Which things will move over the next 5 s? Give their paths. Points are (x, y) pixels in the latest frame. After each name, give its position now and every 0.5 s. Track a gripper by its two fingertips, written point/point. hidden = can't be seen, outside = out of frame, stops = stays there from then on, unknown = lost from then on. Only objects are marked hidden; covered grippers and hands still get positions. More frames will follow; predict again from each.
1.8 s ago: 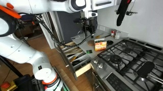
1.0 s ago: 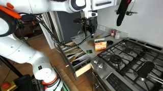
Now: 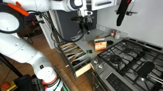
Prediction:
gripper: (89, 34)/(83, 33) (84, 36)/(79, 34) (78, 37)/(75, 35) (79, 37)/(75, 34) (77, 37)/(72, 35) (76, 37)/(72, 35) (75, 37)/(71, 35) (75, 39)/(71, 36) (75, 39)/(71, 37) (75, 39)/(72, 36) (76, 40)/(74, 37)

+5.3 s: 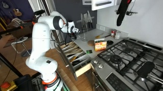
metal spoon: (77, 38) (77, 37) (77, 37) (77, 36) (76, 34) (76, 33) (76, 33) (75, 32) (75, 31) stops
gripper: (76, 40)/(74, 37) (76, 39)/(75, 38) (76, 39)/(76, 38) (75, 37)/(75, 36) (74, 35)/(74, 35) (74, 35)/(73, 34) (74, 34)/(74, 34) (73, 33)/(73, 33) (74, 31)/(73, 31) stops

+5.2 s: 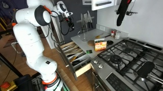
metal spoon: (75, 30) (78, 28) (80, 27) (81, 27) (82, 28) (82, 28) (83, 30) (84, 31) (85, 32) (85, 33) (84, 35)
gripper: (74, 30)/(74, 30) (77, 28)/(76, 28) (80, 27)/(79, 27) (81, 27)/(80, 27) (81, 27)/(80, 27) (84, 26)/(83, 26) (85, 26)/(84, 27) (86, 27)/(86, 28) (86, 29)/(86, 30) (87, 29)/(85, 30) (87, 27)/(83, 30)

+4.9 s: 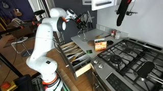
gripper: (87, 27)/(84, 30) (87, 25)/(83, 29) (87, 24)/(82, 28) (89, 20)/(84, 25) (89, 17)/(84, 21) (90, 16)/(84, 20) (91, 9)/(86, 13) (92, 8)/(87, 11) (95, 1)/(89, 4) outside outside

